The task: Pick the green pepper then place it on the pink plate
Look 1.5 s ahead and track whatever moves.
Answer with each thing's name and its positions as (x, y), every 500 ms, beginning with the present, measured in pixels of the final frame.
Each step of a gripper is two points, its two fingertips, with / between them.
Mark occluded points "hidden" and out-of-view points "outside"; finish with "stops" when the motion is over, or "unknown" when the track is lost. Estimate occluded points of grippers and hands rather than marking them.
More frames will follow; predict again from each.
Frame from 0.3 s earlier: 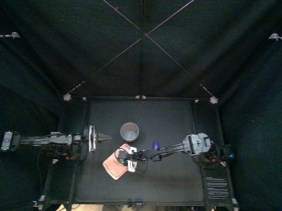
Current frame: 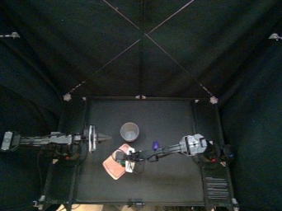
right gripper: (122, 159)/(122, 163) (122, 155)/(123, 164) (132, 150)/(133, 160) (143, 145)/(144, 155)

